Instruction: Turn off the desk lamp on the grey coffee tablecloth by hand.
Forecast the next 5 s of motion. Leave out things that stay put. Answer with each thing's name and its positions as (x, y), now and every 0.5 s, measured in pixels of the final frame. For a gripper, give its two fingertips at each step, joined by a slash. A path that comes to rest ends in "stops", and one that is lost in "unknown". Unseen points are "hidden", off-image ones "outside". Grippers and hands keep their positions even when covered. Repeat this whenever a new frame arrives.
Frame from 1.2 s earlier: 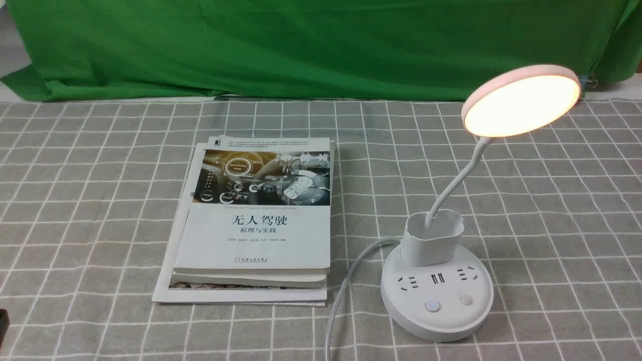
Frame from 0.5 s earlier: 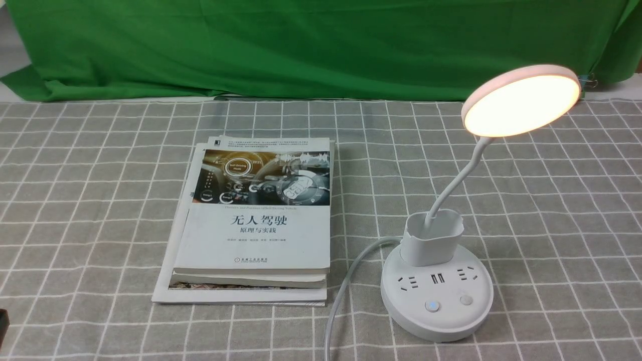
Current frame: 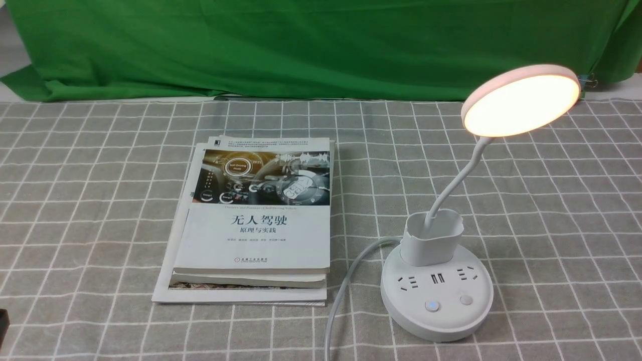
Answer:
robot's right gripper: outside outside outside (562, 286)/(565, 286) (475, 284)/(477, 283) (465, 291)/(467, 290) (469, 279)/(472, 278) (462, 289)/(465, 288) (472, 298)/(474, 297) (478, 280)/(481, 279) (615, 235)/(619, 235)

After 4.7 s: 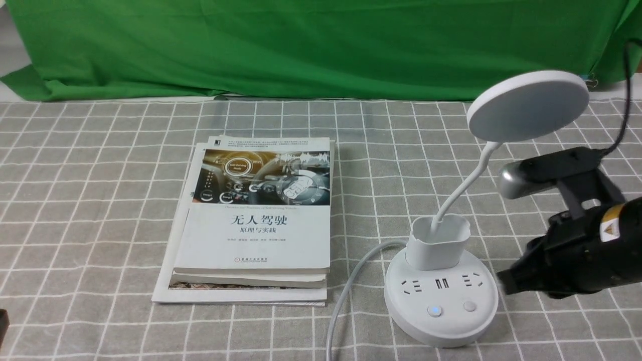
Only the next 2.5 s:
robot's right gripper: (519, 272)/(522, 271) outside outside outside outside outside

